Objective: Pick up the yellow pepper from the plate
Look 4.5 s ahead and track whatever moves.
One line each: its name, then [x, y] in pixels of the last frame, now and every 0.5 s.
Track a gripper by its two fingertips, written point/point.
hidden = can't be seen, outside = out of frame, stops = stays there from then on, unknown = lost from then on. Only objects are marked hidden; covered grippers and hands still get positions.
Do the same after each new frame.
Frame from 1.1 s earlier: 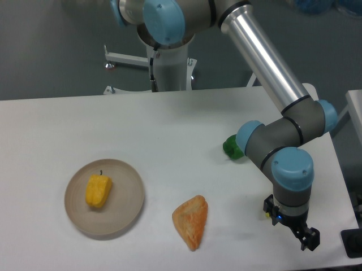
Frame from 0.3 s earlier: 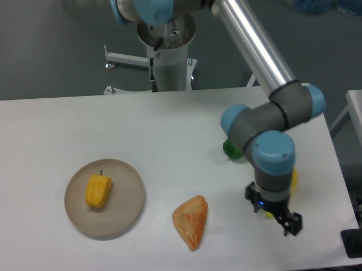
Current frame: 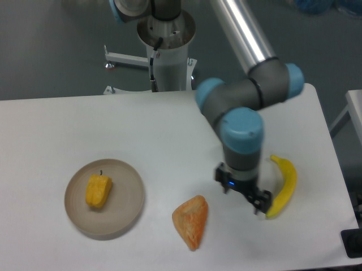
yellow bell pepper: [98, 191] [98, 191] [98, 191] [98, 191] [98, 191] [97, 191] [94, 190] [123, 186] [187, 175] [227, 170]
gripper: [257, 209]/[229, 190] [188, 188]/[156, 176] [135, 183]/[104, 173] [120, 182]/[90, 172] [108, 184]/[80, 173] [109, 186]/[81, 175] [102, 185]/[90, 180] [123, 183]/[111, 177] [203, 170]/[191, 164] [242, 164]/[230, 156]

